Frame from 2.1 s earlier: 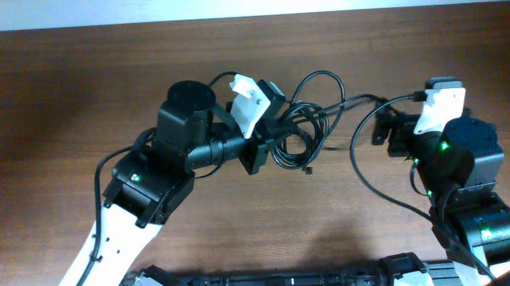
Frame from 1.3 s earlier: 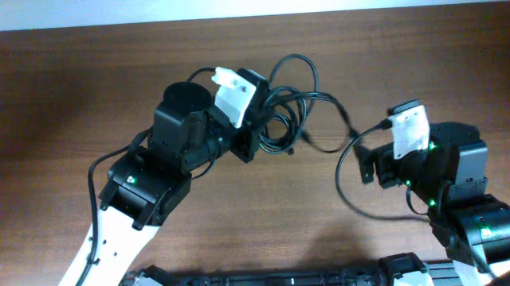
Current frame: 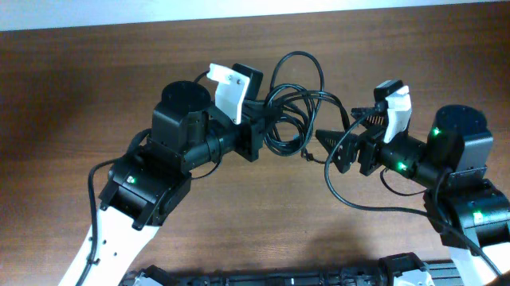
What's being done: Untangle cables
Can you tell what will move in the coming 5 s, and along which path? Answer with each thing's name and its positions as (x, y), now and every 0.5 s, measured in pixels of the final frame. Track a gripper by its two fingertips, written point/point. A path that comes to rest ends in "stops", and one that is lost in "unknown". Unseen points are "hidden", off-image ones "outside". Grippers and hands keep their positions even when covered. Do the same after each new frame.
tangled black cables: (299, 113) (302, 117) (302, 118) (294, 117) (299, 120) (300, 121) (299, 122) (302, 132) (296, 138) (281, 138) (266, 138)
robot's left gripper: (279, 110)/(279, 110) (283, 114)/(284, 115) (284, 116)/(285, 117) (274, 116)/(274, 116) (278, 116)/(278, 117) (283, 118)/(283, 119) (282, 119)/(283, 119) (292, 131)/(293, 132) (290, 131)/(290, 132) (275, 132)/(275, 133) (253, 126)/(253, 127)
robot's right gripper: (319, 132)/(351, 111) (320, 128)/(353, 108) (320, 125)/(352, 103) (326, 117)/(363, 98) (323, 119)/(358, 98) (319, 112)/(354, 93) (318, 113)/(351, 93) (319, 110)/(353, 91) (346, 115)/(389, 109) (355, 116)/(401, 113) (378, 114)/(428, 116)

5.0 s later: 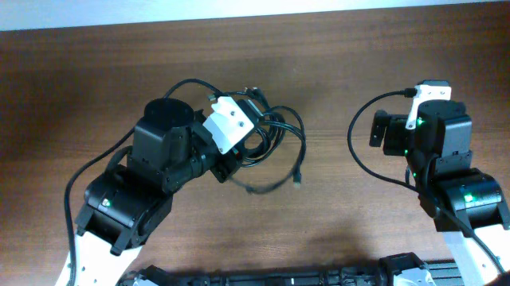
tangled black cables: (266, 138) (288, 146) (310, 154) (324, 155) (331, 146) (331, 120) (328, 110) (324, 111) (319, 111) (314, 111) (310, 107)
robot's left gripper: (253, 126)/(253, 127) (253, 128)/(253, 129) (285, 141)/(285, 142) (314, 143)/(314, 144) (287, 95)/(310, 143) (247, 78)/(288, 92) (253, 81)/(284, 99) (269, 92)/(279, 101) (272, 91)/(291, 108) (287, 100)/(287, 100) (282, 91)/(282, 91)
robot's right gripper: (378, 114)/(428, 116) (333, 138)/(371, 115) (320, 165)/(349, 125) (317, 161)/(320, 153) (332, 134)/(332, 133) (335, 107)/(336, 107) (328, 104)/(328, 104) (319, 112)/(319, 111) (316, 114)/(316, 113) (314, 112)/(314, 112) (313, 117)/(317, 110)

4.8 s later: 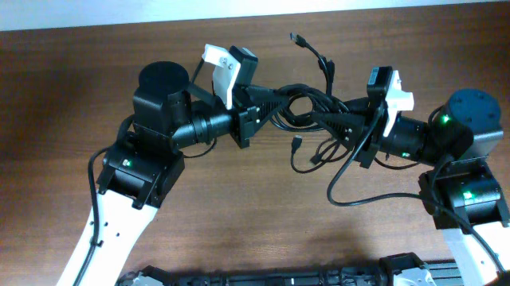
tangled black cables: (312, 110) (308, 104) (303, 98) (286, 81) (291, 79) (296, 77) (306, 80) (307, 78) (293, 92) (284, 89) (287, 91)
robot's left gripper: (286, 96)/(286, 97) (275, 83)/(275, 83) (271, 81)/(271, 81) (250, 65)/(250, 65) (246, 66)/(246, 65) (258, 70)/(258, 69) (286, 84)/(286, 83) (290, 85)/(290, 85) (301, 95)/(301, 95) (296, 90)/(296, 90) (293, 90)/(293, 90)
robot's right gripper: (313, 115)/(314, 111) (321, 112)/(324, 108) (333, 111)/(334, 111) (321, 121)/(349, 104) (314, 114)/(343, 97) (314, 110)/(340, 97) (309, 118)/(329, 104) (309, 107)/(330, 100) (338, 73)/(367, 79) (333, 89)/(363, 90) (324, 127)/(350, 97)

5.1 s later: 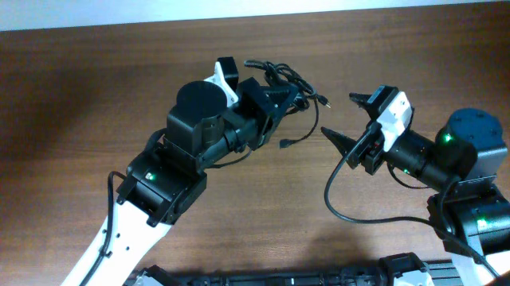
tangled black cables: (288, 92) (297, 104) (307, 115) (314, 124) (321, 119) (329, 115) (334, 112) (338, 112) (335, 110) (329, 112) (328, 113)
robot's left gripper: (295, 92)/(295, 92) (310, 104)/(310, 104) (324, 111)/(324, 111) (299, 111)/(332, 94) (275, 118)/(313, 104) (291, 116)/(327, 109) (292, 118)/(332, 111) (292, 117)/(332, 110) (288, 114)/(329, 107) (293, 114)/(332, 108) (298, 114)/(334, 110)
robot's right gripper: (324, 128)/(348, 98) (317, 138)/(333, 105) (322, 122)/(324, 117) (339, 101)/(339, 101) (356, 84)/(356, 84) (342, 89)/(342, 89) (348, 86)/(349, 86) (352, 85)/(352, 85) (343, 88)/(343, 88) (338, 92)/(338, 92) (335, 94)/(335, 93)

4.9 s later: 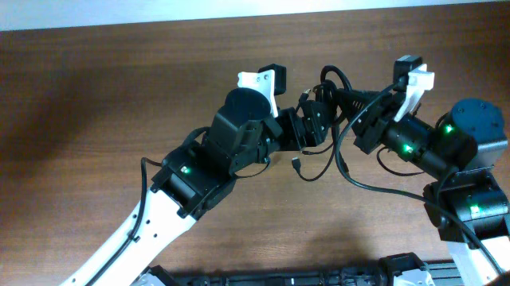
tangled black cables: (329, 112) (326, 115) (322, 116) (325, 110) (314, 105) (284, 100) (257, 109) (290, 144) (297, 151) (294, 148) (296, 147)
robot's left gripper: (298, 114)/(335, 110) (301, 115)/(335, 110) (311, 110)/(312, 110) (299, 103)/(300, 103) (267, 93)/(268, 93) (229, 84)/(230, 84) (249, 115)/(250, 116) (283, 154)/(283, 155) (286, 156)/(286, 158) (285, 155)/(285, 157) (289, 153)/(290, 155)
robot's right gripper: (336, 93)/(336, 93) (330, 97)/(330, 97) (331, 97)/(331, 97) (360, 108)/(360, 108) (370, 117)/(371, 117) (362, 124)/(386, 126) (329, 139)/(353, 120) (318, 154)/(336, 125) (316, 153)/(333, 127) (323, 146)/(343, 122) (326, 143)/(347, 121)

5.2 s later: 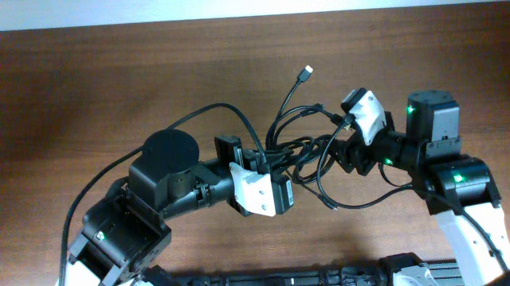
tangled black cables: (301, 148) (303, 142) (296, 129) (293, 120) (277, 103) (247, 89) (194, 82) (190, 100) (263, 127) (306, 148) (303, 146)
robot's left gripper: (292, 156)/(292, 157) (298, 152)/(298, 153) (288, 133)/(289, 135) (266, 128)/(266, 130) (241, 107)/(243, 108) (214, 89)/(215, 89) (145, 77)/(147, 77) (168, 76)/(170, 77) (286, 118)/(287, 119) (307, 155)/(307, 156) (307, 157)/(307, 159)
robot's right gripper: (319, 142)/(338, 120) (309, 142)/(309, 142) (323, 131)/(323, 130) (360, 127)/(360, 127) (368, 131)/(368, 131) (361, 131)/(362, 131) (354, 131)/(384, 134) (342, 120)/(373, 120) (347, 131)/(380, 119) (326, 161)/(350, 132) (320, 182)/(336, 145)

